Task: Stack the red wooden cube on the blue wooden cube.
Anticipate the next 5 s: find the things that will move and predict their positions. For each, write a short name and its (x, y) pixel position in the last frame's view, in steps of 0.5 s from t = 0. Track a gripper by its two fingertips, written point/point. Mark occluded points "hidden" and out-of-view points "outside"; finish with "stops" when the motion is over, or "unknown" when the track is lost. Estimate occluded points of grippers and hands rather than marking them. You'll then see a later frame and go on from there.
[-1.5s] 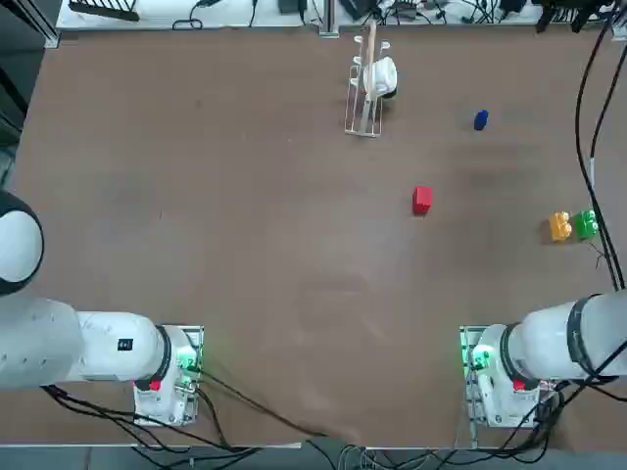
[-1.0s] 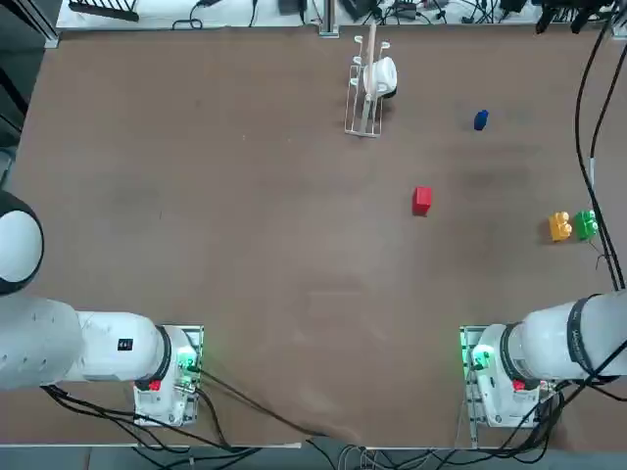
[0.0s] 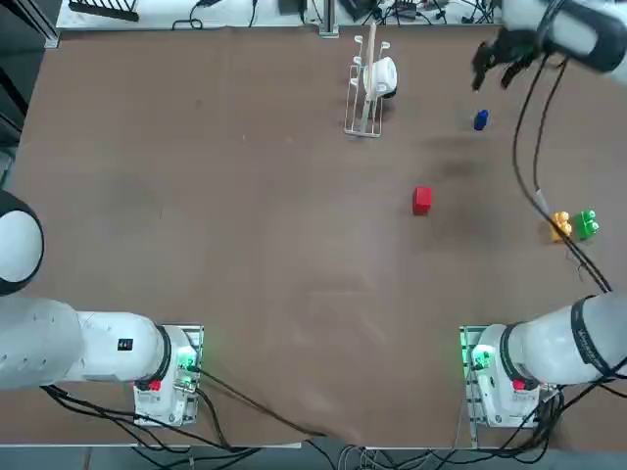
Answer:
red wooden cube: (421, 200) (421, 200) (421, 200) (421, 200) (421, 200) (421, 200) (421, 200) (421, 200) (424, 195) (441, 161) (475, 113)
right black gripper: (475, 89)/(505, 87) (452, 124)/(480, 123) (430, 159)/(456, 158) (417, 183)/(443, 183) (415, 188)/(441, 189) (412, 193)/(438, 194) (412, 197)/(437, 198) (411, 200)/(435, 201) (413, 194)/(434, 196) (430, 161)/(452, 163) (464, 114)/(487, 115)

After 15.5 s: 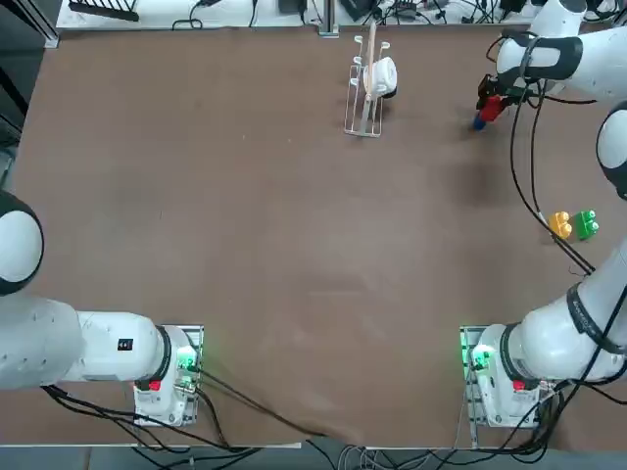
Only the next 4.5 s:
right black gripper: (478, 108)/(501, 108) (477, 107)/(502, 110) (477, 104)/(502, 109) (487, 81)/(512, 87) (514, 34)/(543, 41) (534, 8)/(565, 15) (532, 11)/(564, 17) (529, 15)/(562, 19) stops

